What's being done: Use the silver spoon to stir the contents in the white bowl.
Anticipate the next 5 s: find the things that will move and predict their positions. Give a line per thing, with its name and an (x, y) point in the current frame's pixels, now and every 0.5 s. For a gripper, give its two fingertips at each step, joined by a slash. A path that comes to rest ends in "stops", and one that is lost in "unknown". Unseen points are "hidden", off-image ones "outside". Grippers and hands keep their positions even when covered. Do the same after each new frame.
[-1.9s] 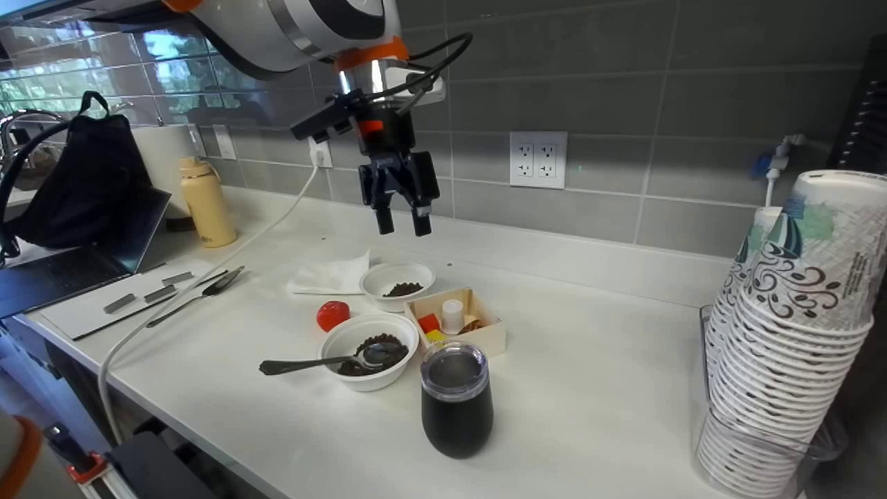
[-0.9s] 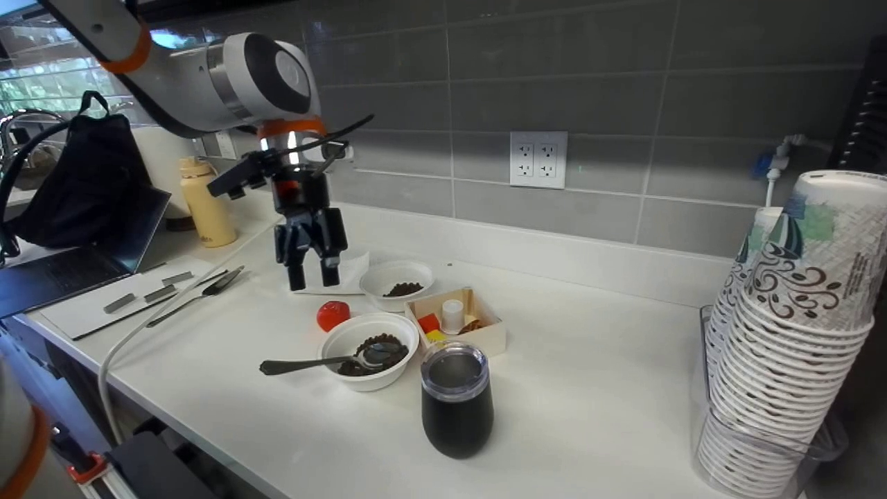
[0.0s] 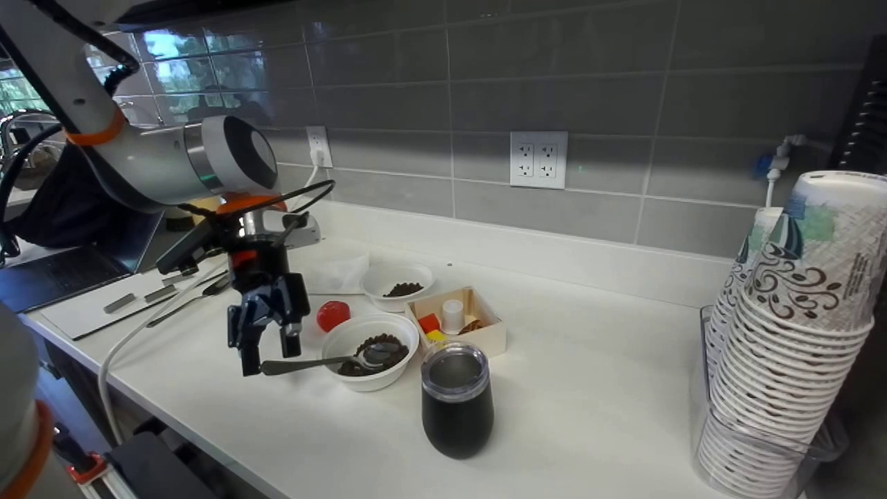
silver spoon: (333, 360) (333, 360) (333, 360) (337, 358) (340, 354) (329, 331) (314, 337) (319, 335) (331, 327) (343, 319) (341, 328)
white bowl of coffee beans: (370, 351) (370, 351) (370, 351) (370, 350) (370, 349) (370, 349) (370, 349) (372, 345) (375, 340) stops
gripper: (294, 354)/(256, 372) (301, 366)/(266, 382) (301, 376)/(278, 386) (292, 384)/(288, 386) (294, 382)/(292, 382) (283, 354)/(281, 355) (257, 352)/(255, 352) (282, 364)/(280, 363) (307, 347)/(306, 346) (296, 342)/(294, 341) (287, 351)/(286, 349)

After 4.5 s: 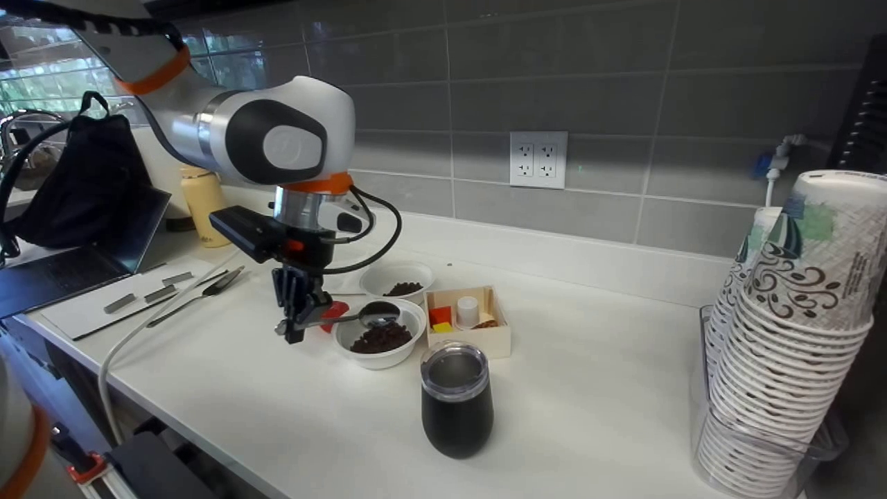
silver spoon: (344, 319) (341, 328) (340, 333) (306, 342) (298, 355) (314, 364) (334, 349) (311, 334) (274, 335) (277, 339) (279, 343)
white bowl of coffee beans: (378, 334) (374, 333) (369, 333) (359, 340) (364, 355) (378, 369) (381, 365) (363, 336) (338, 338) (330, 343) (323, 348)
gripper: (295, 342)/(293, 340) (287, 352)/(286, 350) (286, 353)/(285, 352) (252, 358)/(251, 356) (232, 369)/(230, 367) (250, 379)/(249, 377) (274, 367)/(273, 366) (259, 357)/(258, 355) (217, 354)/(215, 353) (185, 356)/(184, 354) (202, 370)/(201, 368)

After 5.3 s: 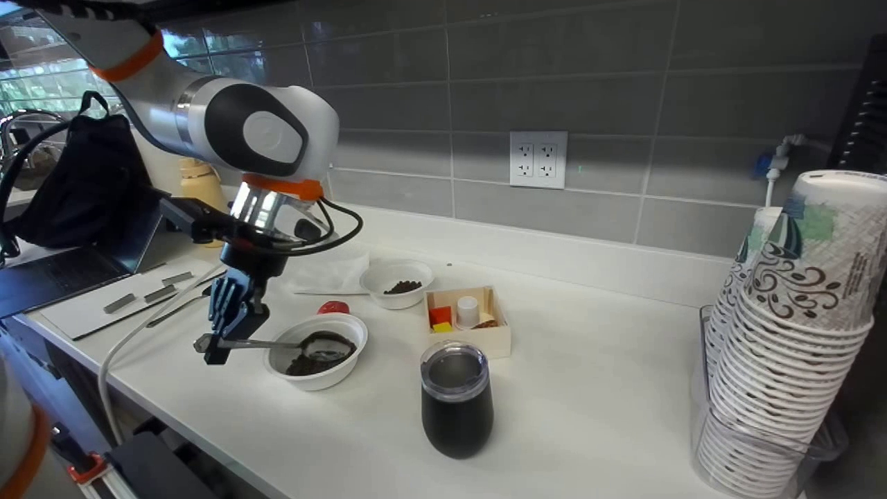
silver spoon: (280, 345) (267, 337) (242, 354) (250, 353) (262, 350) (273, 346) (254, 345) (247, 347) (252, 354) (260, 359) (274, 344)
white bowl of coffee beans: (317, 351) (317, 351) (310, 353) (307, 351) (304, 349) (302, 346) (296, 344) (296, 345) (303, 350) stops
gripper: (216, 364)/(214, 362) (209, 359)/(207, 357) (177, 370)/(176, 369) (180, 385)/(179, 383) (217, 379)/(216, 378) (217, 368)/(216, 367) (206, 360)/(204, 359) (175, 373)/(173, 371) (184, 381)/(182, 380) (194, 381)/(193, 380) (226, 371)/(224, 370)

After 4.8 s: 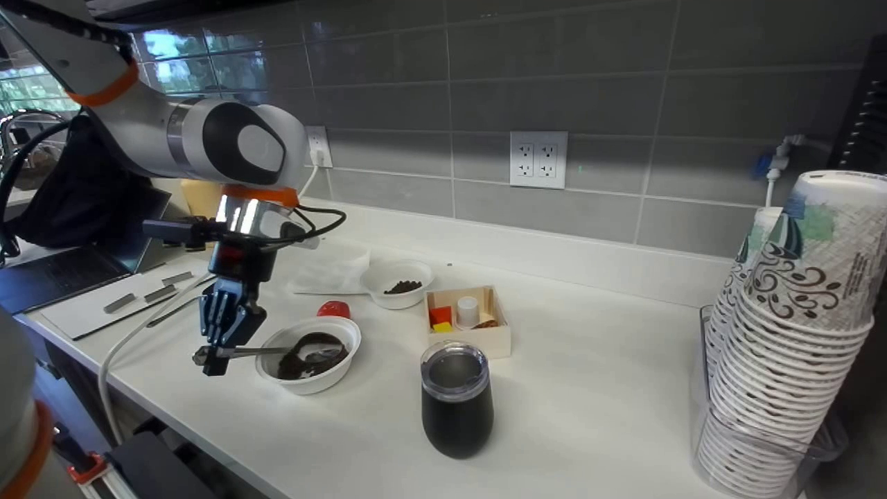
silver spoon: (276, 351) (270, 335) (244, 335) (249, 338) (253, 341) (258, 344) (263, 342) (256, 344) (253, 352) (269, 361) (290, 356)
gripper: (216, 374)/(214, 374) (220, 360)/(218, 359) (187, 357)/(185, 357) (168, 376)/(166, 375) (173, 371)/(171, 370) (201, 365)/(199, 365) (213, 367)/(211, 367) (203, 362)/(201, 362) (193, 369)/(191, 369) (208, 386)/(206, 387) (238, 375)/(236, 375)

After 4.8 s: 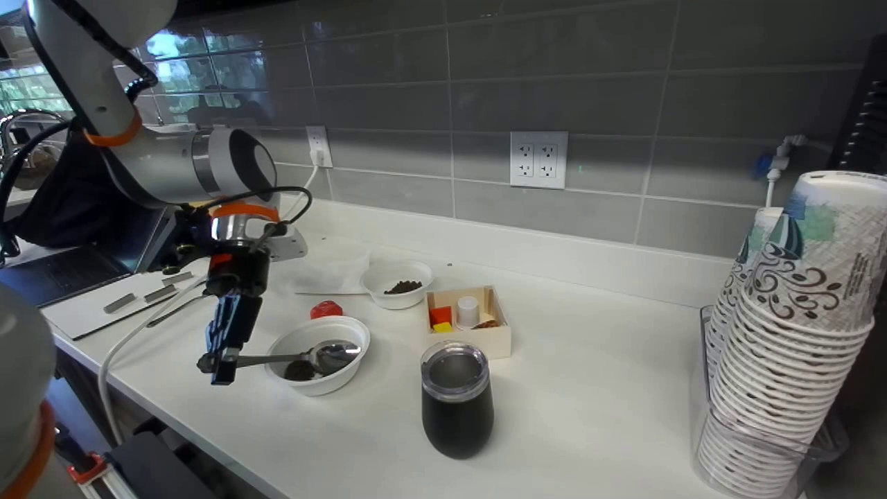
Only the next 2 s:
silver spoon: (284, 358) (300, 352) stops
white bowl of coffee beans: (319, 355) (332, 351) stops
gripper: (226, 381)/(224, 382) (246, 377)/(245, 378) (255, 375)/(249, 378) (269, 346)/(252, 356) (260, 322)/(246, 327)

